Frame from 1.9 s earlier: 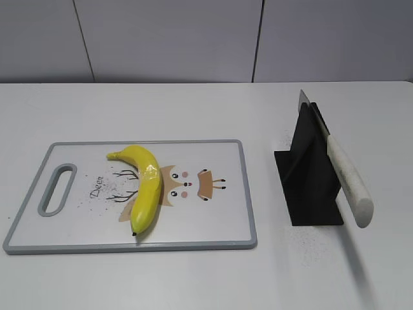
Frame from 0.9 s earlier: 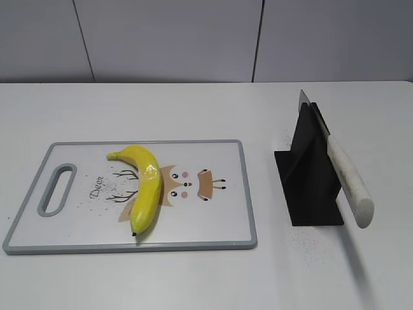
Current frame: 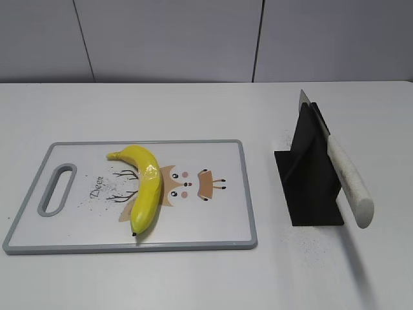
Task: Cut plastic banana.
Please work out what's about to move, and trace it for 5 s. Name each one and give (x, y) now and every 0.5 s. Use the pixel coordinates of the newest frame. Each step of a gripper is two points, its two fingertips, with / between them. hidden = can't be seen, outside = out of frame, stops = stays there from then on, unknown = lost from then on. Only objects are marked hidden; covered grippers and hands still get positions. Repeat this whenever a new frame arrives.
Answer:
knife with white handle: (334, 152) (334, 152) (334, 152) (339, 149) (356, 119) (338, 90) (289, 76) (224, 93) (170, 107) (161, 103) (161, 123)
robot's left gripper: outside outside outside outside outside outside outside (43, 31)/(42, 77) (87, 79)/(82, 114) (93, 103)/(93, 105) (104, 150)/(104, 151)
robot's right gripper: outside (400, 147)/outside (326, 180)/(365, 177) (332, 198)/(345, 198) (360, 153)/(375, 154) (366, 88)/(380, 86) (329, 100)/(336, 93) (258, 107)/(259, 99) (234, 122)/(232, 114) (221, 112)/(220, 103) (217, 148)/(216, 141)

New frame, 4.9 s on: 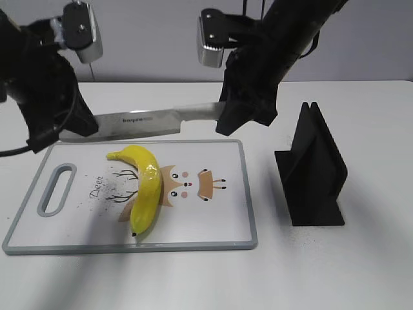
knife with white handle: (161, 121) (161, 128) (161, 134) (158, 117) (156, 99) (172, 99) (207, 94) (273, 74) (336, 58) (346, 91) (351, 108)
robot's left gripper: (99, 134)/(99, 135) (116, 189)/(116, 189) (110, 169)/(110, 170) (86, 127)/(86, 128) (92, 105)/(92, 122) (85, 68)/(99, 107) outside/(7, 52) outside outside outside outside
robot's right gripper: (219, 134)/(218, 126) (216, 181)/(215, 173) (211, 167)/(211, 159) (220, 112)/(219, 103) (223, 107)/(221, 98) (223, 106)/(224, 98) (243, 110)/(249, 104) (269, 100)/(280, 98) (342, 85)/(356, 85) (351, 124)/(365, 124) (351, 133)/(364, 132)

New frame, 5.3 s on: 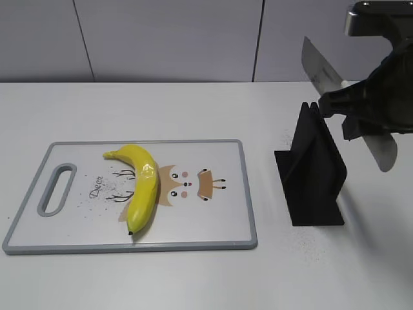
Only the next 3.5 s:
knife with white handle: (350, 104) (341, 137) (337, 148) (333, 150) stops
robot's right gripper: (349, 131)/(362, 130) (342, 163)/(354, 163) (327, 181)/(366, 180) (353, 165)/(398, 141) outside outside stops

